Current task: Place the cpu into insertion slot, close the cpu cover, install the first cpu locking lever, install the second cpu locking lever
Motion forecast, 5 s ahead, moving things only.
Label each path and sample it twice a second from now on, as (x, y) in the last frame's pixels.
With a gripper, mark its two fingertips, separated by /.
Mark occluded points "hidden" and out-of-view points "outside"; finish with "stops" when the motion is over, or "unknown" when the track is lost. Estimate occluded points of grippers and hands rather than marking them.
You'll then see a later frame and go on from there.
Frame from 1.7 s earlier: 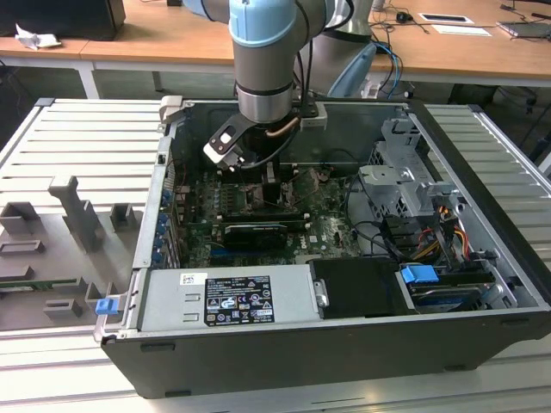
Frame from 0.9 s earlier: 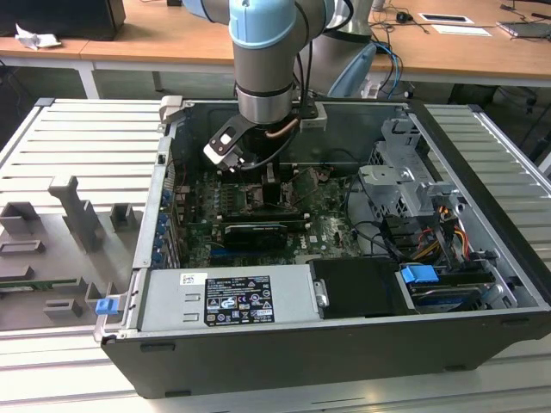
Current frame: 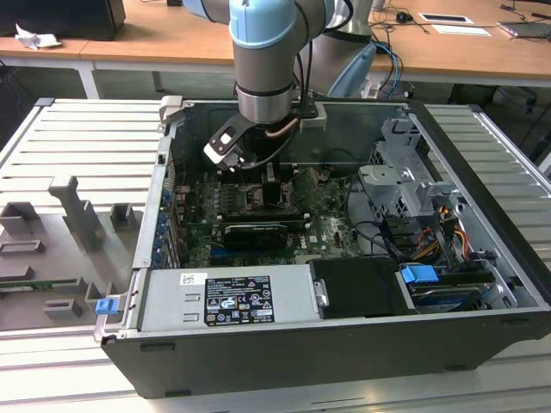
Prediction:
gripper: (271, 212)/(268, 189) (271, 212)/(268, 189) (271, 211)/(268, 188) (271, 211)/(268, 188) (271, 210)/(268, 187) (271, 205)/(268, 183) (271, 200)/(269, 188) (270, 195)/(270, 195) stops

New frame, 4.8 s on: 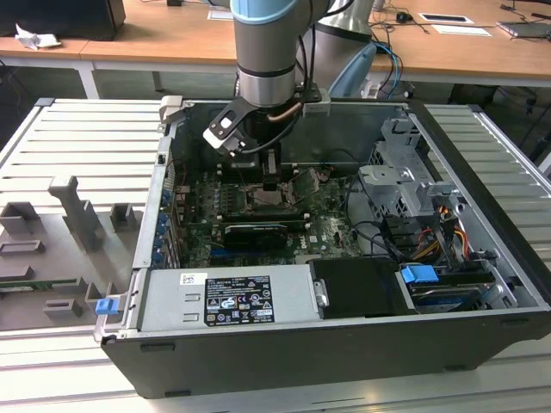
gripper: (270, 193)/(270, 193) (272, 193)/(272, 193) (279, 193)/(279, 192) (280, 188)/(280, 188) (280, 183)/(280, 183) (289, 183)/(289, 182) (293, 178)/(293, 177) (297, 178)/(297, 177) (299, 178)/(299, 177) (303, 178)/(303, 177) (309, 178)/(309, 177)

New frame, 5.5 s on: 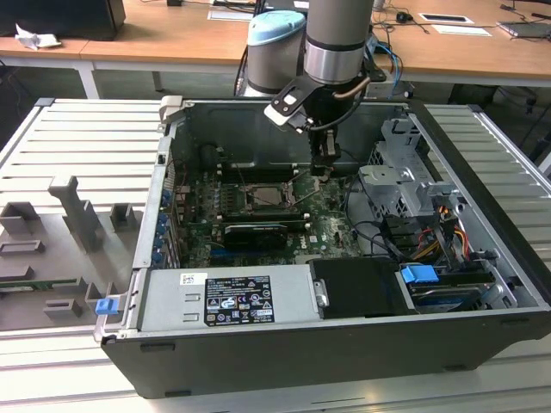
metal CPU socket cover: (304, 185) (304, 185) (304, 185) (304, 185) (303, 184) (301, 183) (299, 182) (298, 182) (295, 181) stops
gripper: (317, 178)/(317, 178) (323, 179)/(323, 179) (326, 180)/(326, 180) (328, 182)/(328, 182) (324, 183)/(324, 183) (321, 184)/(321, 183) (317, 184)/(317, 183) (315, 184)/(315, 184) (313, 184)/(313, 184) (309, 184)/(309, 184) (305, 184)/(305, 184)

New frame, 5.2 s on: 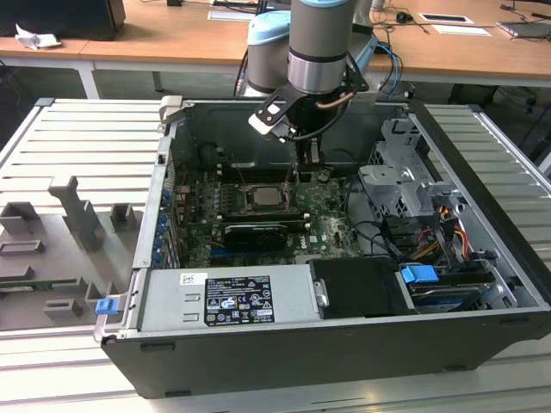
metal CPU socket cover: (290, 181) (288, 181) (286, 181) (279, 186) (268, 195) stops
gripper: (304, 184)/(303, 184) (300, 184)/(300, 184) (298, 184)/(298, 184) (294, 185)/(294, 184) (287, 188)/(287, 188) (282, 190)/(282, 190) (275, 191)/(275, 191) (270, 192)/(270, 192) stops

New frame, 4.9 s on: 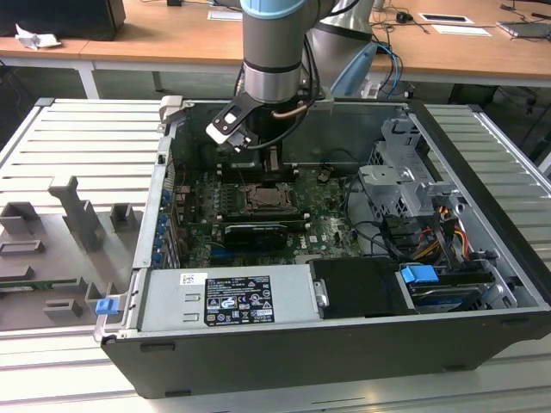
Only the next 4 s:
gripper: (269, 190)/(269, 190) (269, 186)/(269, 186) (270, 178)/(269, 178) stops

